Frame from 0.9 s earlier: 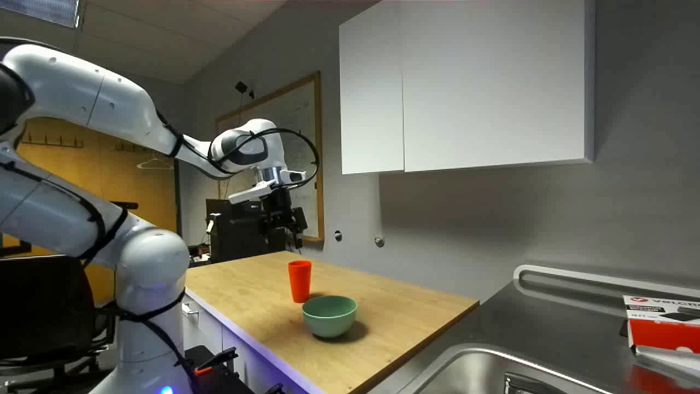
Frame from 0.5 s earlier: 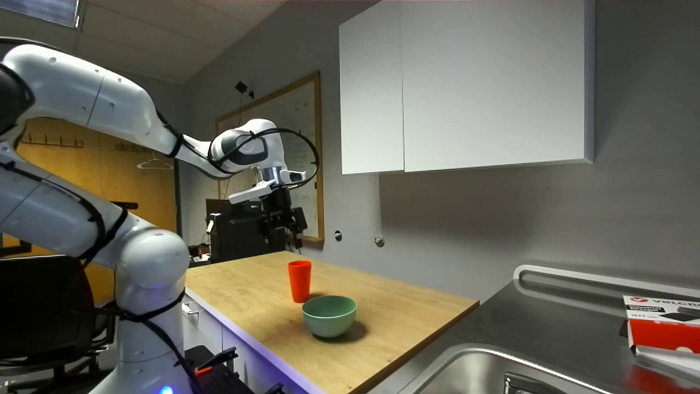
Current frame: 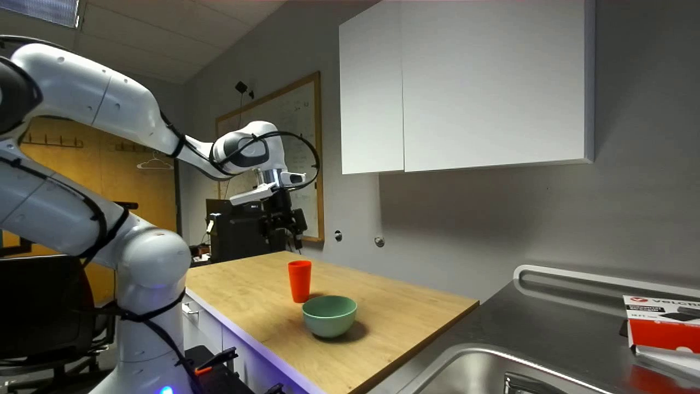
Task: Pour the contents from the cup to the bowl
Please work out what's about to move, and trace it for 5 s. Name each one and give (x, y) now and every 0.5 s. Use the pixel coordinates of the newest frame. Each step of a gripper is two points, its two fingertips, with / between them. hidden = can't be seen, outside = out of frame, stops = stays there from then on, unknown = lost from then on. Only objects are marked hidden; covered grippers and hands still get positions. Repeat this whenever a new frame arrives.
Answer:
red plastic cup: (300, 280) (300, 280) (300, 280) (300, 280) (300, 279) (301, 277) (310, 265) (321, 263) (331, 262) (339, 262) (341, 264)
gripper: (299, 248)/(276, 251) (298, 248)/(276, 251) (297, 248)/(276, 250) (299, 260)/(279, 260) (297, 274)/(285, 272) (294, 274)/(293, 273) (304, 263)/(303, 263) (317, 257)/(316, 257) (325, 258)/(325, 257) (334, 257)/(333, 256) (334, 257)/(333, 256)

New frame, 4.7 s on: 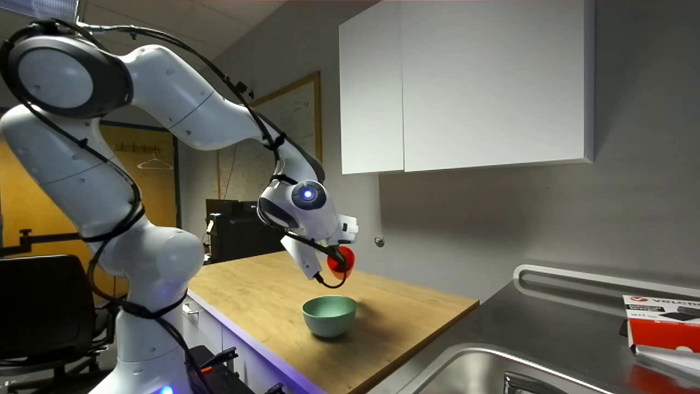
red plastic cup: (341, 262) (340, 265) (340, 269) (341, 273) (344, 268) (347, 263) (340, 248) (327, 230) (330, 236) (334, 244) hidden
gripper: (334, 258)/(334, 257) (333, 255)/(332, 254) (332, 258)/(332, 257) (332, 261)/(331, 260) (338, 271)/(338, 270) (349, 277)/(349, 276) (333, 244)/(333, 243) (320, 222)/(319, 221) (320, 230)/(320, 230) (330, 240)/(329, 239) (324, 240)/(323, 239)

